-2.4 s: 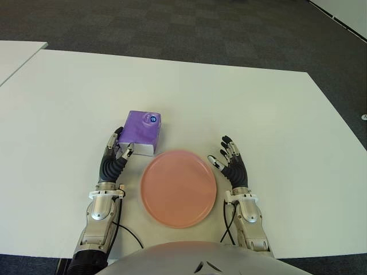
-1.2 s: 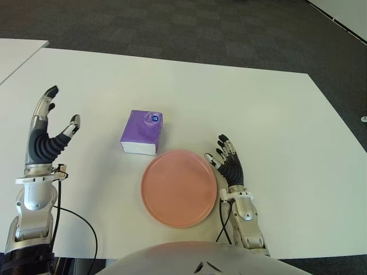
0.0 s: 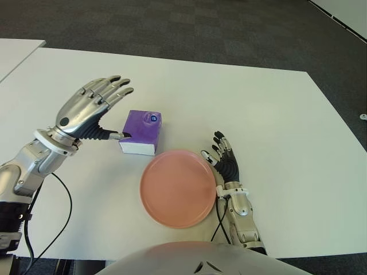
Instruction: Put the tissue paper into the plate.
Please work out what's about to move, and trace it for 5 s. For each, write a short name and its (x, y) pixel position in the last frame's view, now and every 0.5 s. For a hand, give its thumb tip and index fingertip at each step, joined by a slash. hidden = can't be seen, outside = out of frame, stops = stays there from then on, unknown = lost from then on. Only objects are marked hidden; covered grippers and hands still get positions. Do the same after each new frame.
left robot hand: (130, 136)/(132, 90) (138, 148)/(149, 107) (143, 152)/(159, 115) (144, 149)/(160, 113) (143, 145)/(158, 110) (141, 141)/(153, 107) (141, 140)/(150, 107) (141, 141)/(150, 110) (140, 142)/(151, 113) (139, 143)/(151, 113) (138, 144)/(150, 112)

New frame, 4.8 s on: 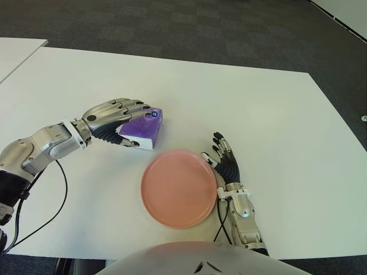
left robot hand: (139, 144)/(151, 112) (137, 143)/(149, 112) (136, 142)/(147, 112) (136, 141)/(145, 112) (137, 141)/(146, 111) (137, 141)/(147, 110) (138, 141)/(147, 110) (141, 141)/(151, 109) (145, 141)/(155, 112) (150, 142)/(157, 116) (153, 143)/(158, 118)

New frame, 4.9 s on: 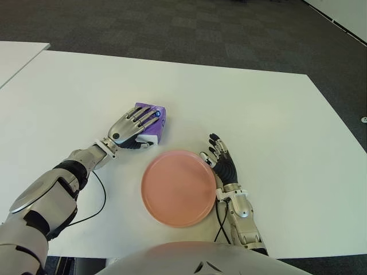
purple tissue pack: (147, 123) (144, 123) (140, 125) (135, 127) (133, 128) (132, 129) (131, 126) (127, 99) (129, 95) (148, 125) (167, 156)
left robot hand: (153, 143)/(158, 119) (151, 143)/(155, 118) (148, 143)/(149, 119) (146, 143)/(143, 119) (146, 142)/(142, 119) (147, 141)/(142, 119) (147, 137)/(140, 114) (145, 114)/(133, 85) (149, 112)/(136, 77) (163, 145)/(160, 108) (177, 178)/(184, 139)

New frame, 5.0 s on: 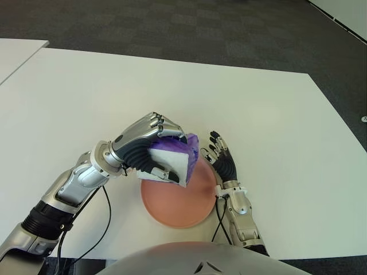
purple tissue pack: (168, 158) (164, 160) (160, 163) (158, 165) (157, 166) (157, 166) (164, 165) (164, 163) (166, 163) (169, 159) (170, 160)
pink plate: (178, 188) (176, 185) (175, 182) (173, 180) (173, 179) (173, 179) (173, 179) (173, 179) (173, 179) (170, 176) (169, 174)
left robot hand: (178, 180)/(186, 142) (175, 180)/(181, 146) (172, 181)/(177, 151) (170, 181)/(175, 153) (169, 182)/(174, 154) (170, 183)/(175, 154) (177, 183)/(181, 151) (178, 181)/(182, 151) (180, 178)/(183, 150) (182, 175)/(184, 149) (177, 180)/(186, 148)

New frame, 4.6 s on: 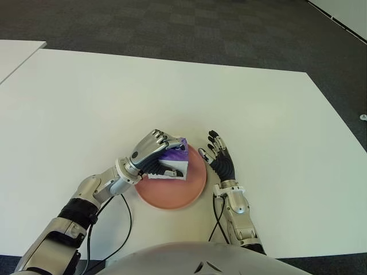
purple tissue pack: (169, 158) (170, 160) (173, 161) stops
left robot hand: (182, 175)/(184, 149) (176, 182)/(187, 147) (171, 191)/(187, 149) (169, 198)/(186, 153) (142, 154)/(157, 113) (108, 100)/(122, 65) (107, 103)/(106, 75) (105, 105)/(90, 86) (118, 117)/(103, 98) (136, 132)/(124, 112) (141, 136)/(130, 116)

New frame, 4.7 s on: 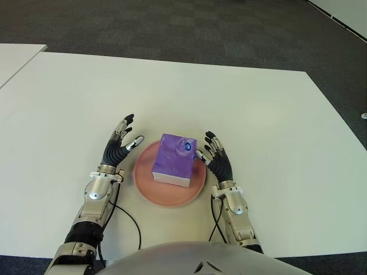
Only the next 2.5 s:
left robot hand: (143, 137)/(132, 117) (140, 135)/(129, 116) (137, 133)/(125, 114) (135, 130)/(121, 112) (134, 128)/(120, 111) (133, 126)/(119, 110)

